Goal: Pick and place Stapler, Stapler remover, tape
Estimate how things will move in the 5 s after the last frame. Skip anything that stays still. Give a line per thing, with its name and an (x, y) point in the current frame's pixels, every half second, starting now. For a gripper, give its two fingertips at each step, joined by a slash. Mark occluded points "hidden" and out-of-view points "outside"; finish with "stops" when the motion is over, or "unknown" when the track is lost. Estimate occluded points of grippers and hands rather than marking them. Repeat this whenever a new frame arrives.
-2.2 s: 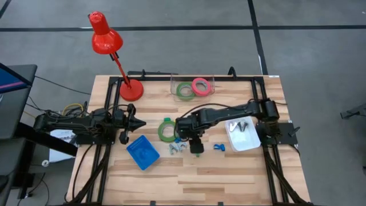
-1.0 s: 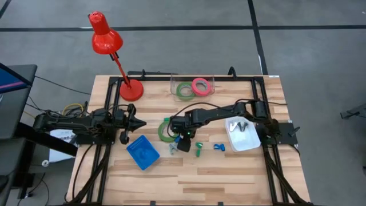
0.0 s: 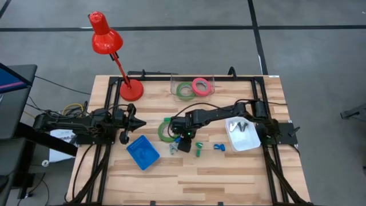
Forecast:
white staple remover: hidden hidden hidden hidden hidden (181, 144) (198, 139) (216, 134) (230, 128) (233, 126) (234, 128)
robot's right gripper: (183, 144)/(185, 140) (183, 145)/(185, 140) (184, 144)/(185, 142) (184, 143)/(184, 143) (182, 144)/(182, 144) (184, 142)/(184, 142) (194, 137)/(194, 137) (217, 131)/(217, 131) (236, 123)/(236, 123) (240, 122)/(240, 122) (241, 127)/(241, 127)

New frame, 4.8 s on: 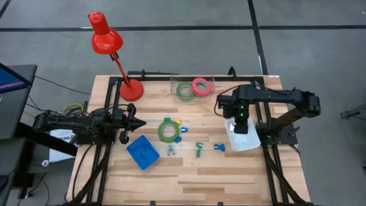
white staple remover: (234, 127) (234, 129) hidden hidden hidden hidden (238, 136) stops
robot's right gripper: (240, 124)/(240, 124) (243, 130)/(243, 130) (240, 132)/(240, 132) (239, 132)/(239, 132) (239, 132)/(239, 132) (239, 133)/(239, 131) (236, 132)/(236, 128) (224, 126)/(224, 122) (209, 129)/(209, 124) (202, 138)/(201, 131) (200, 142)/(198, 131)

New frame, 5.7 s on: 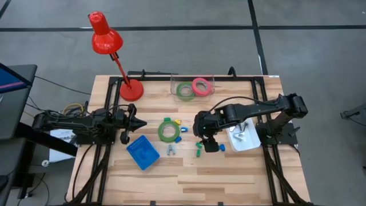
robot's right gripper: (200, 142)/(198, 132) (200, 144)/(198, 134) (200, 147)/(199, 137) (200, 147)/(199, 137) (200, 148)/(199, 139) (200, 149)/(200, 140) (199, 149)/(199, 140) (198, 150)/(198, 141) (199, 149)/(199, 142) (199, 147)/(199, 143) (197, 146)/(197, 143)

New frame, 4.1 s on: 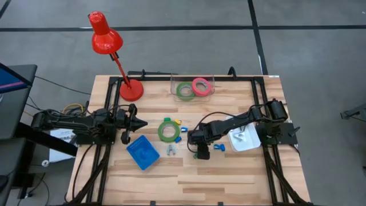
green staple remover: hidden hidden hidden (178, 140) (172, 139) (166, 138) (155, 142) (150, 147) (146, 149) (145, 149) (141, 153)
robot's right gripper: (199, 148)/(199, 142) (199, 147)/(199, 143) (195, 146)/(195, 142) (183, 143)/(183, 139) (174, 142)/(174, 138) (169, 140)/(169, 137) (157, 145)/(157, 142) (152, 150)/(151, 147) (148, 150)/(147, 147) (146, 151)/(146, 148) (148, 158)/(146, 149)

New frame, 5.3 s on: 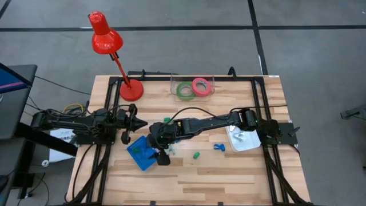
green mini stapler: (196, 155) (196, 155) (196, 155) (196, 155) (196, 155) (196, 155) hidden hidden hidden hidden (178, 150)
robot's right gripper: (149, 159)/(146, 148) (153, 154)/(150, 143) (171, 149)/(167, 138) (187, 149)/(182, 139) (197, 152)/(190, 144) (199, 156)/(192, 149) (200, 159)/(194, 152) (199, 158)/(195, 153) (197, 156)/(196, 154) (197, 156)/(195, 154) (185, 152)/(183, 150)

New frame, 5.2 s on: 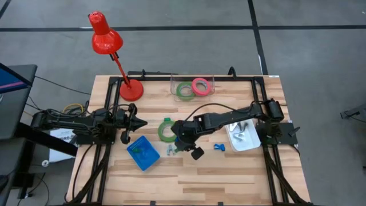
green mini stapler: (178, 150) (165, 147) (157, 149) (150, 151) (144, 153) (142, 153) (145, 153) (147, 153) stops
robot's right gripper: (180, 150)/(178, 148) (167, 148)/(165, 145) (159, 150)/(157, 147) (154, 155)/(152, 152) (147, 156)/(145, 153) (143, 155)/(142, 152) (145, 155)/(144, 152) stops

